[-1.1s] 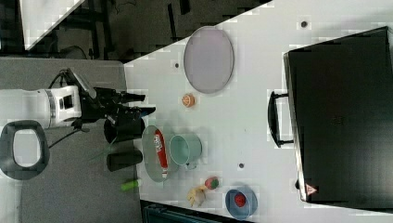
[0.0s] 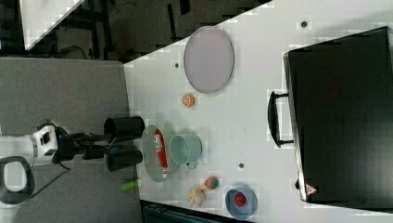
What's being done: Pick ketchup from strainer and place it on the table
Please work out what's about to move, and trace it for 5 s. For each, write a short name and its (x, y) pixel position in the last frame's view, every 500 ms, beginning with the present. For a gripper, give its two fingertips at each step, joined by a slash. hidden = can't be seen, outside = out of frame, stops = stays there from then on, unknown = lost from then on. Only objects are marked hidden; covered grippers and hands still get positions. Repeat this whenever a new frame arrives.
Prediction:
red ketchup bottle: (161, 151) (161, 151) (161, 151) (161, 151) (161, 150) (155, 151) (142, 153) (129, 155) (138, 147) (169, 127) (203, 111)
black robot gripper: (118, 149)/(111, 137) (125, 153)/(119, 146) (136, 156)/(131, 153) (160, 156)/(156, 154) (165, 152)/(161, 151) (160, 150)/(155, 149) (147, 152)/(143, 151) (135, 154)/(130, 153) (145, 146)/(139, 144) (177, 127)/(171, 126) (213, 112)/(205, 111)

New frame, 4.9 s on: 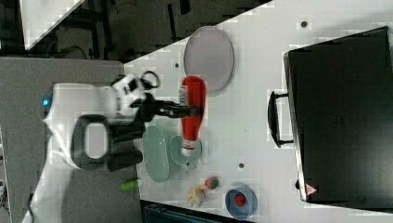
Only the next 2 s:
red ketchup bottle: (193, 112) (213, 116) (222, 123) (231, 129) (235, 132)
black robot gripper: (202, 112)/(195, 111) (223, 117)/(215, 116) (231, 124)/(224, 122) (239, 127)/(232, 126) (244, 129)/(236, 128)

